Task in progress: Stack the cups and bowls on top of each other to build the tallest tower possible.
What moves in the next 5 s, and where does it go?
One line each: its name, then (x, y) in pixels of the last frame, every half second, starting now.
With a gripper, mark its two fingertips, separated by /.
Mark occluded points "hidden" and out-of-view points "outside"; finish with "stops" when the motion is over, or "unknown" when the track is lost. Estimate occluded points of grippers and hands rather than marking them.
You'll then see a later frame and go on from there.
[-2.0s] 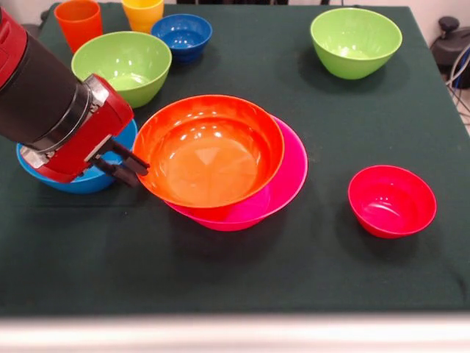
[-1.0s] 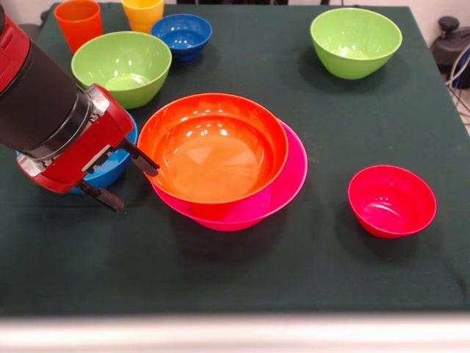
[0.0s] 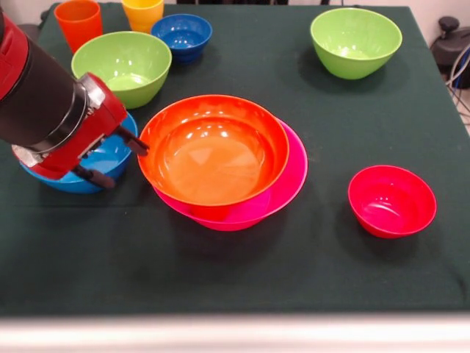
gripper: (147, 157)/(121, 182) (150, 135)/(125, 160) (153, 112)/(128, 143) (129, 48)/(100, 78) (140, 1)/(106, 23) outside/(165, 13) (208, 5)/(177, 17) (201, 15)/(172, 25) (200, 21)/(171, 31) (197, 15)/(169, 25) (199, 11)/(170, 21)

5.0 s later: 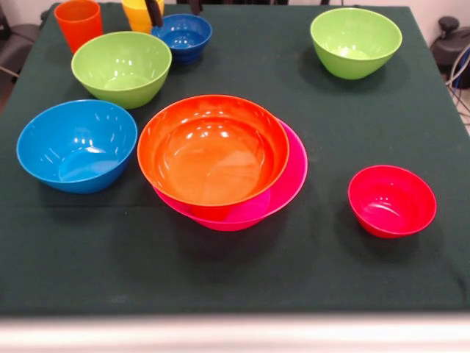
orange cup: (79, 26) (79, 26) (79, 26) (79, 26) (79, 26) (62, 13) (64, 9) (70, 8) (78, 8) (83, 7) (84, 7)
gripper: (199, 11)/(170, 21) (189, 22)/(161, 30) (167, 25)/(140, 31) (148, 27)/(122, 33) (120, 20)/(97, 22) outside outside outside outside outside outside

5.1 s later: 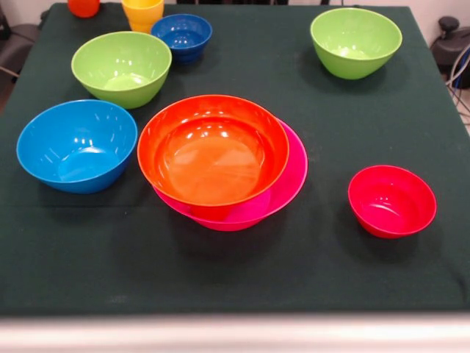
yellow cup: (143, 15) (143, 15) (143, 15) (143, 15) (147, 16) stops
gripper: outside outside outside outside (165, 3)/(144, 5) (174, 5)/(153, 8) (175, 5)/(154, 8) (175, 6)/(154, 8) (171, 6)/(151, 9) stops

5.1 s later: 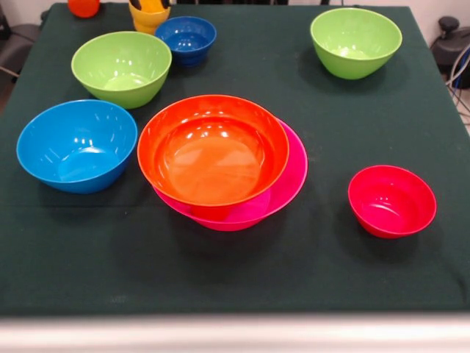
gripper: (167, 6)/(146, 8) (161, 4)/(139, 6) (162, 4)/(139, 5) (171, 5)/(148, 7) outside outside outside outside outside outside outside

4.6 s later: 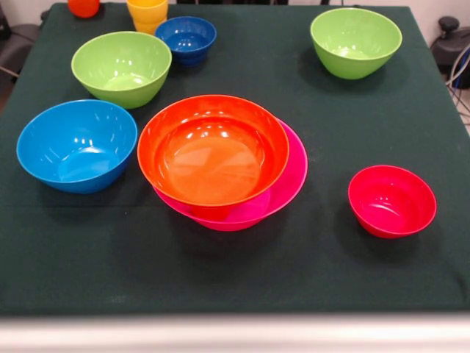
yellow cup: (148, 16) (148, 16) (148, 16) (148, 16) (148, 16) (148, 16) (148, 16) (145, 17) (126, 25) (102, 24) (86, 17)
gripper: outside outside outside/(199, 0) (217, 3)/(199, 5) (218, 5)/(199, 7) (218, 5)/(199, 7) (216, 5)/(197, 7) (199, 9)/(179, 10) (184, 7)/(163, 8) stops

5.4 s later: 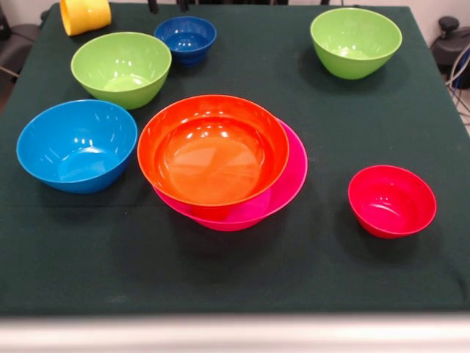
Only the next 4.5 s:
green bowl: (121, 71) (121, 71) (121, 71) (121, 71) (121, 71) (128, 73) (147, 73) (158, 80) (161, 85) (161, 85)
gripper: (186, 10)/(164, 11) (187, 8)/(165, 9) (188, 3)/(166, 5) (188, 9)/(167, 13) (185, 37)/(163, 43) (189, 64)/(167, 71) (194, 88)/(194, 88) (209, 93)/(209, 93) (216, 61)/(216, 61) (246, 37)/(246, 37)

